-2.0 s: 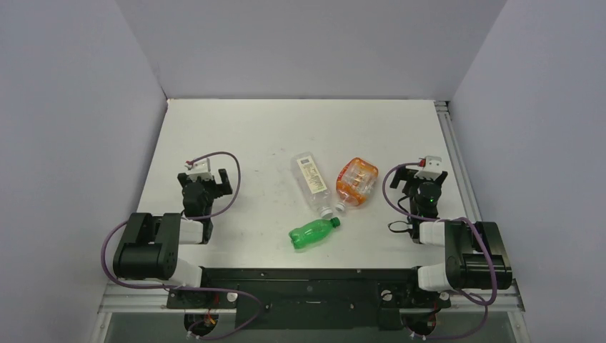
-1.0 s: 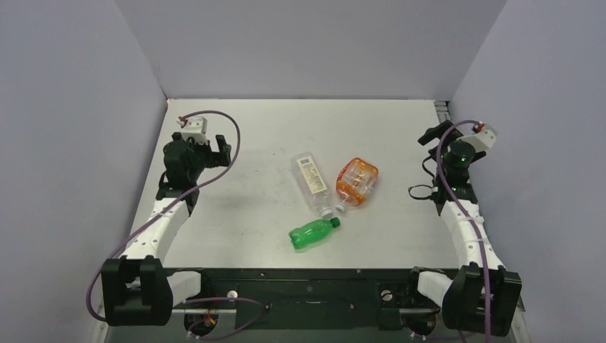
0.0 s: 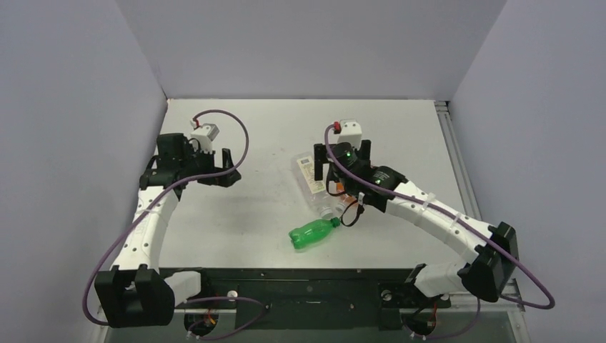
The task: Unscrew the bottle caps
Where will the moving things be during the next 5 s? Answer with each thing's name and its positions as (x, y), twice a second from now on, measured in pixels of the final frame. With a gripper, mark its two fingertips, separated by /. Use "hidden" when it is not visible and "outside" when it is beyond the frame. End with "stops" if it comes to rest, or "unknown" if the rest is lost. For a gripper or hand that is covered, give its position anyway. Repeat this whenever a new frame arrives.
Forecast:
clear plastic bottle: (312, 184) (312, 184) (312, 184) (312, 184) (312, 184) (304, 170) (296, 170) (290, 171) (284, 163) (270, 161) (261, 159)
white bottle cap: (327, 214) (327, 214) (327, 214) (327, 214) (327, 214) (323, 204) (321, 205) (320, 207) (314, 199) (300, 200) (291, 200)
robot's left gripper: (216, 171)/(240, 176) (208, 166)/(229, 167) (210, 170)/(234, 172) (210, 165)/(234, 171) (213, 167)/(237, 176) (229, 162)/(248, 182) (250, 168)/(257, 198) (255, 178)/(258, 201) (251, 177)/(260, 194) (257, 171)/(263, 183) (248, 171)/(258, 175)
robot's right gripper: (320, 165)/(352, 161) (310, 184)/(340, 177) (301, 186)/(330, 178) (296, 189)/(324, 180) (300, 197)/(324, 189) (304, 190)/(320, 184) (298, 186)/(314, 177) (296, 189)/(311, 180) (290, 178)/(303, 174) (277, 177)/(288, 175) (268, 172)/(277, 174)

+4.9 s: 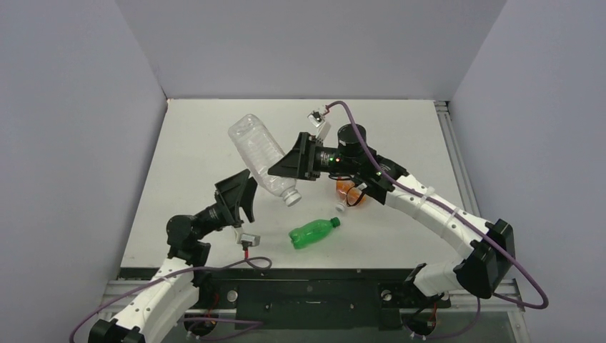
clear plastic bottle: (261, 157) (255, 171) (256, 181) (256, 185) (250, 177) (246, 160) (249, 157) (256, 157) stops
white bottle cap: (292, 198) (286, 210) (290, 219) (292, 217) (284, 192) (268, 136) (255, 123) (265, 124) stops
robot's left gripper: (249, 171)/(259, 176) (245, 169)/(257, 172) (254, 171)/(261, 176) (253, 175)/(258, 182) (242, 164)/(253, 179) (239, 153)/(256, 173) (241, 164)/(260, 175) (246, 164)/(266, 178) (245, 162)/(266, 176) (244, 157)/(265, 171) (244, 157)/(265, 171)
robot's right gripper: (270, 172)/(279, 174) (261, 180)/(269, 182) (266, 196)/(275, 196) (266, 197)/(275, 196) (278, 147)/(297, 145) (293, 139)/(319, 133) (267, 99)/(297, 97) (259, 114)/(285, 113) (258, 117)/(281, 117) (256, 119)/(273, 120) (252, 119)/(274, 121)

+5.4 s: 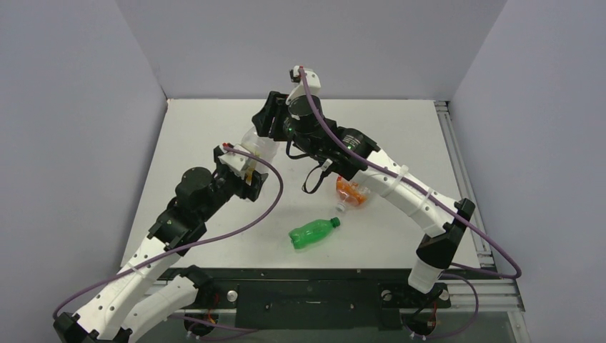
clear plastic bottle: (257, 155) (257, 155) (257, 155) (257, 154) (258, 157) (267, 170) (276, 182) (265, 164) (259, 155) stops
white bottle cap: (265, 123) (266, 123) (267, 122) (267, 122) (268, 123) (277, 133) (285, 139) (272, 124) (265, 119) (269, 119) (270, 120)
robot's left gripper: (245, 158)/(265, 172) (246, 159)/(266, 172) (245, 158)/(266, 171) (245, 157)/(266, 171) (246, 160)/(266, 174) (259, 167)/(276, 184) (276, 182)/(281, 204) (259, 161)/(273, 178) (247, 152)/(267, 167) stops
robot's right gripper: (255, 118)/(271, 119) (258, 116)/(275, 116) (257, 116)/(277, 117) (259, 117)/(274, 117) (263, 119)/(274, 119) (270, 130)/(279, 126) (285, 149)/(290, 139) (278, 137)/(303, 122) (262, 122)/(298, 118) (257, 113)/(294, 110) (256, 111)/(286, 109)

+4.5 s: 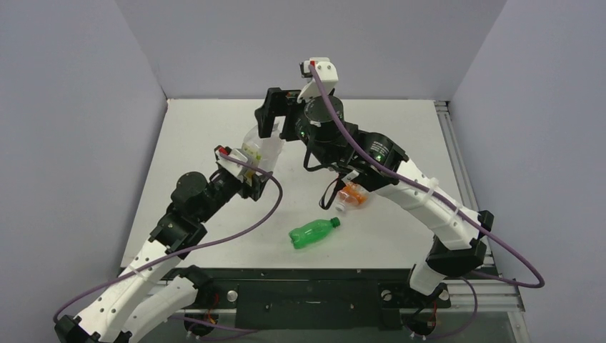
clear plastic bottle: (260, 153) (260, 154) (264, 158) (269, 165) (275, 172) (284, 191) (278, 182) (261, 169) (252, 170) stops
white bottle cap: (270, 119) (271, 120) (274, 124) (279, 130) (284, 137) (299, 136) (313, 123) (317, 146) (317, 166) stops
robot's left gripper: (250, 154)/(270, 170) (250, 153)/(270, 170) (249, 153)/(270, 169) (250, 154)/(271, 169) (265, 165)/(281, 183) (282, 185)/(289, 208) (280, 186)/(287, 206) (246, 156)/(259, 170) (249, 172)/(261, 192) stops
robot's right gripper: (257, 113)/(293, 109) (257, 111)/(285, 109) (255, 117)/(283, 114) (261, 117)/(275, 115) (270, 129)/(282, 125) (287, 143)/(293, 133) (299, 129)/(307, 121) (318, 142)/(330, 141) (312, 164)/(323, 163) (304, 169)/(324, 166) (284, 142)/(306, 130)

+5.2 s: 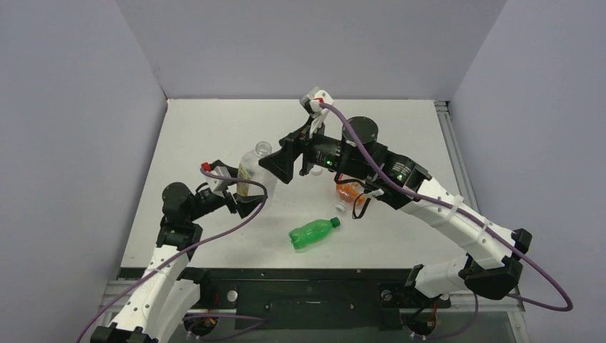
clear plastic bottle: (254, 176) (255, 177) (258, 177) (262, 176) (273, 167) (277, 163) (278, 166) stops
robot's left gripper: (255, 173)/(267, 193) (256, 175)/(267, 196) (259, 176)/(269, 197) (258, 173)/(269, 194) (252, 162)/(268, 187) (230, 162)/(248, 173) (220, 160)/(242, 167) (217, 164)/(239, 172) (217, 162)/(239, 171) (239, 180)/(258, 198) (240, 189)/(257, 212)
robot's right gripper: (261, 160)/(279, 141) (256, 165)/(275, 148) (256, 153)/(274, 140) (254, 151)/(266, 144) (266, 139)/(278, 133) (264, 141)/(276, 135) (268, 141)/(280, 138) (270, 148)/(293, 142) (284, 137)/(313, 132) (340, 191)/(366, 200) (325, 211)/(349, 224)

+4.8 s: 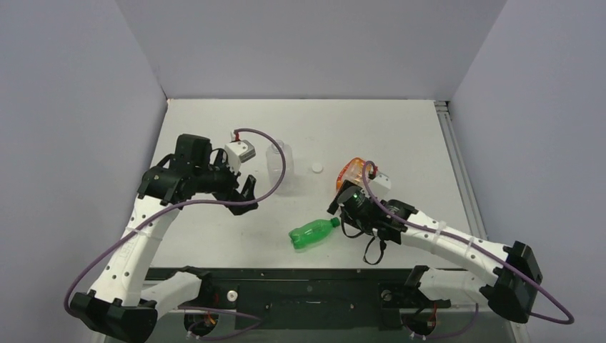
green plastic bottle: (313, 233) (313, 233) (311, 232) (307, 218) (290, 187) (286, 188) (266, 194) (261, 185) (256, 175) stops
robot's left gripper: (239, 186)/(257, 206) (243, 193)/(258, 218) (241, 194)/(256, 220) (241, 197)/(256, 226) (247, 179)/(265, 208) (260, 178)/(272, 208) (266, 182)/(275, 212) (270, 191)/(273, 201) (265, 178)/(271, 190) (262, 168)/(270, 180) (265, 166)/(273, 180)
robot's right gripper: (331, 206)/(356, 218) (313, 216)/(335, 231) (310, 219)/(325, 230) (308, 209)/(323, 219) (288, 170)/(309, 173) (282, 176)/(307, 174) (256, 185)/(280, 177) (248, 184)/(269, 172) (260, 168)/(289, 153) (268, 114)/(298, 112) (257, 144)/(279, 139)

